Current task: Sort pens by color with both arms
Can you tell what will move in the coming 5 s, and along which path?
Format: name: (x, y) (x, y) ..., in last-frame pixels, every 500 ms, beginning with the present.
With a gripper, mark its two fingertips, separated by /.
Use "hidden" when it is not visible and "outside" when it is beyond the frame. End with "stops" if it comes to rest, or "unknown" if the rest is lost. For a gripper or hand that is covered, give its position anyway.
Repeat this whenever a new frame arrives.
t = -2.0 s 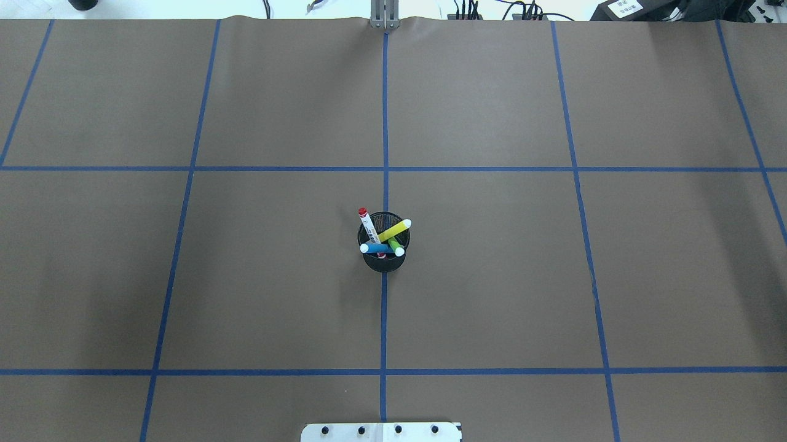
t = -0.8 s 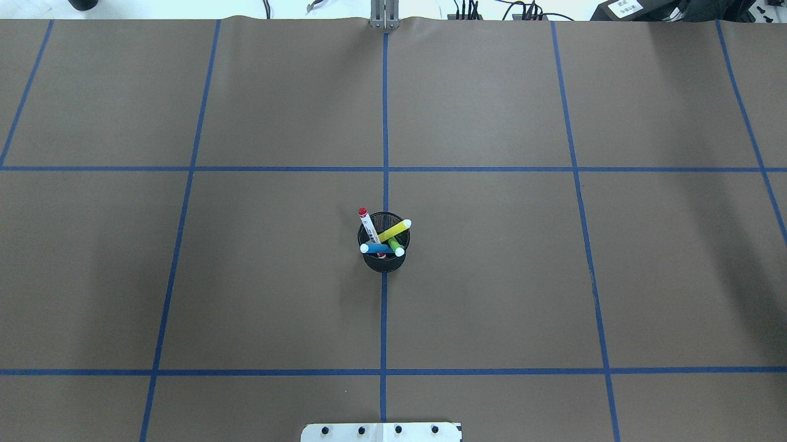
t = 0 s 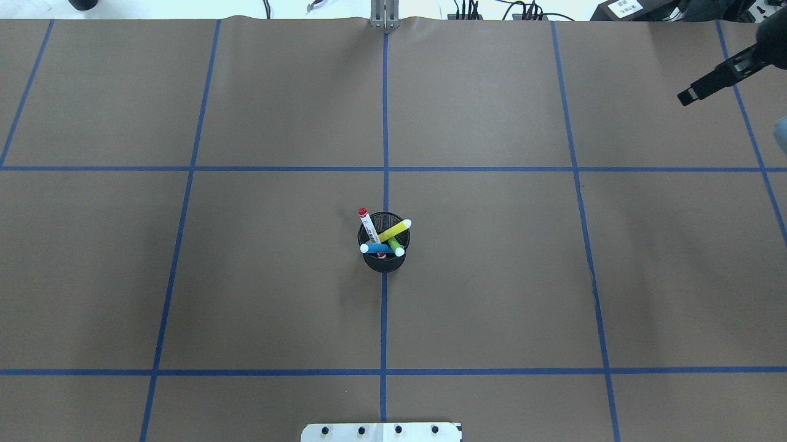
robot's left gripper: outside outside/(25, 91) (17, 77)/(58, 92) (25, 82)/(65, 97) stops
robot's right gripper: (678, 101)/(714, 80) (556, 122)/(593, 103) (472, 162)/(514, 144) (421, 200)/(467, 184) (387, 216)/(432, 204) (359, 222)/(398, 221) (348, 230)/(374, 236) (357, 244)/(383, 251) (357, 257)/(381, 262) stops

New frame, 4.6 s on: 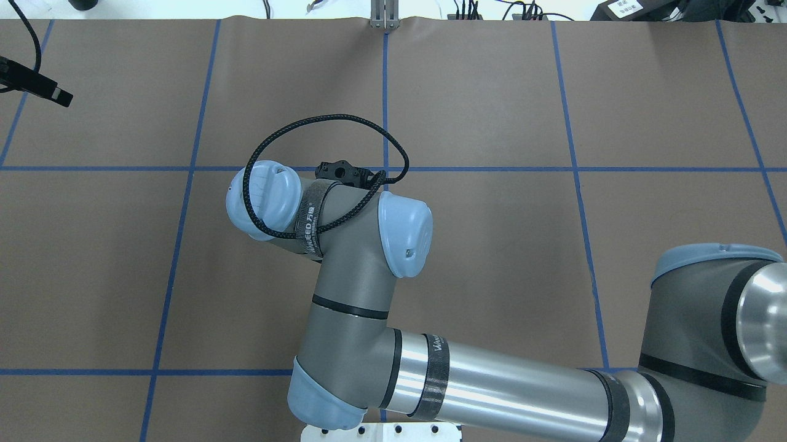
robot's right gripper: (359, 257)/(374, 261) (360, 253)/(378, 257) (360, 252)/(377, 255) (361, 252)/(376, 255) (364, 252)/(374, 254) (364, 250)/(374, 252) (373, 237)/(384, 239) (379, 192)/(392, 192) (393, 157)/(405, 156) (403, 117)/(413, 116) (425, 99)/(434, 98)

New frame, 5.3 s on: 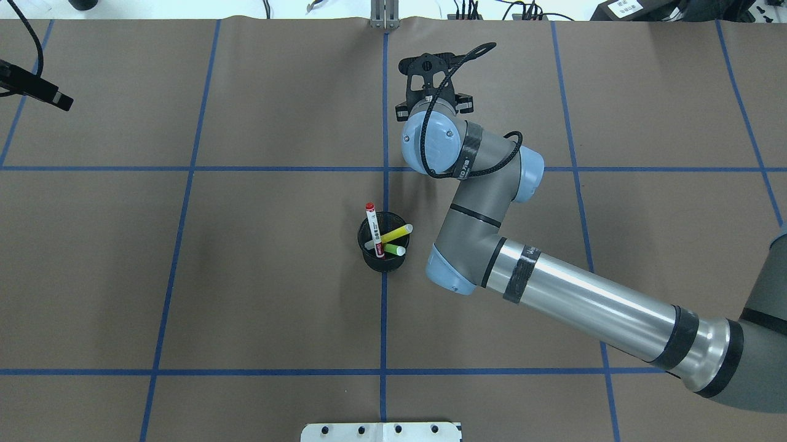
red and white marker: (375, 231) (375, 231) (375, 231) (375, 231) (375, 231) (375, 231) (375, 231) (375, 231) (375, 231) (376, 230) (375, 215)
robot's left gripper: (30, 90)/(69, 105) (30, 89)/(70, 104) (62, 97)/(105, 102) (179, 126)/(225, 116) (267, 148)/(320, 138) (324, 165)/(376, 158) (344, 195)/(389, 190) (358, 211)/(385, 210) (362, 213)/(381, 212) (366, 212)/(378, 212) (372, 208)/(381, 208)
robot's right gripper: (428, 100)/(442, 98) (409, 102)/(453, 97) (412, 105)/(455, 103) (434, 101)/(480, 102) (483, 115)/(531, 111) (508, 123)/(555, 116) stops

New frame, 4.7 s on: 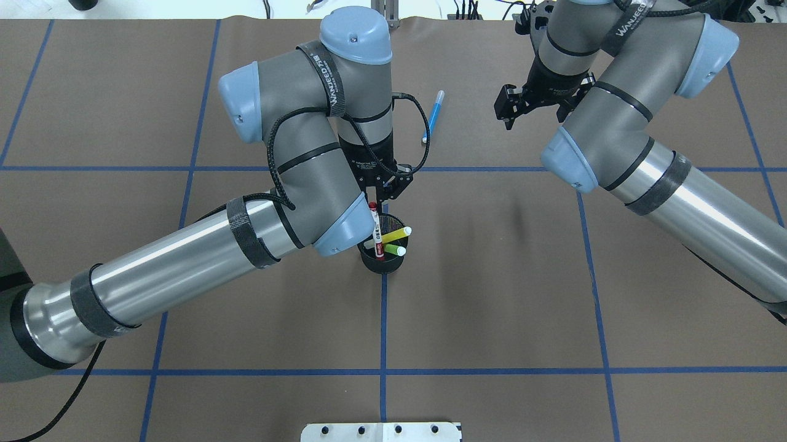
red and white marker: (376, 230) (373, 201) (370, 172) (367, 134) (375, 91) (387, 50) (396, 73) (403, 109) (406, 123) (403, 120) (400, 117)
robot's left gripper: (369, 212)/(378, 211) (372, 200)/(382, 199) (361, 160)/(371, 159) (349, 111)/(360, 110) (358, 63)/(368, 61) (368, 42)/(376, 40) (382, 69)/(390, 68) (390, 90)/(398, 89) (380, 93)/(408, 88) (372, 90)/(412, 84) (321, 87)/(366, 84)

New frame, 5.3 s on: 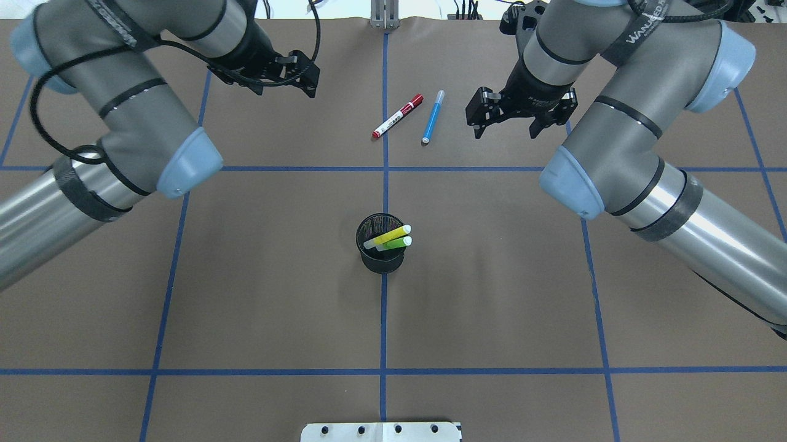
robot's left gripper: (265, 89)/(313, 92) (217, 98)/(264, 105) (210, 103)/(256, 111) stops
robot's right gripper: (477, 136)/(527, 136) (416, 181)/(467, 193) (381, 225)/(424, 240) (386, 241)/(407, 248) (392, 235)/(410, 241) (391, 235)/(410, 241) (393, 236)/(405, 240) (394, 237)/(397, 238) (381, 234)/(417, 244) (381, 242)/(418, 252) (385, 249)/(405, 254)

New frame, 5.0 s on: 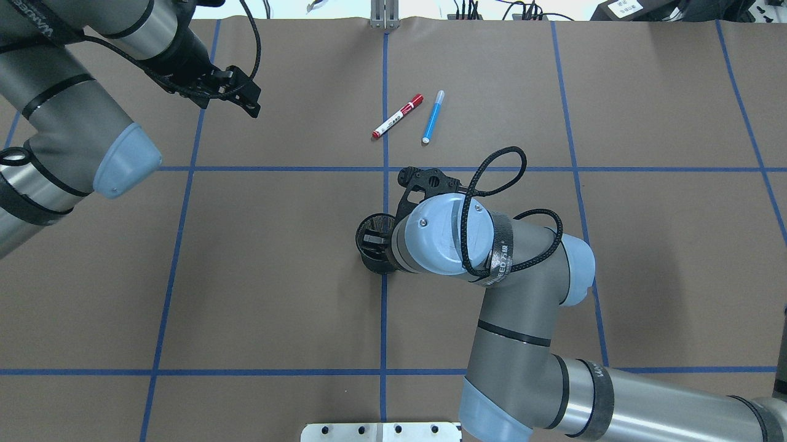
green pen: hidden hidden hidden hidden hidden hidden hidden (373, 82) (371, 91) (370, 103) (370, 106)
robot's left gripper: (210, 104)/(256, 113) (210, 104)/(256, 112) (210, 104)/(256, 112) (209, 103)/(256, 112) (206, 104)/(251, 113) (184, 96)/(226, 110) (144, 86)/(182, 103) (136, 85)/(174, 102) (136, 85)/(174, 102) (137, 84)/(175, 102) (140, 85)/(180, 98)
robot's right gripper: (386, 250)/(404, 254) (387, 250)/(401, 253) (387, 244)/(397, 246) (382, 220)/(394, 223) (390, 168)/(402, 171) (386, 116)/(397, 118) (372, 83)/(381, 85) (369, 76)/(378, 77) (364, 89)/(373, 91) (351, 91)/(381, 96) (338, 89)/(380, 97)

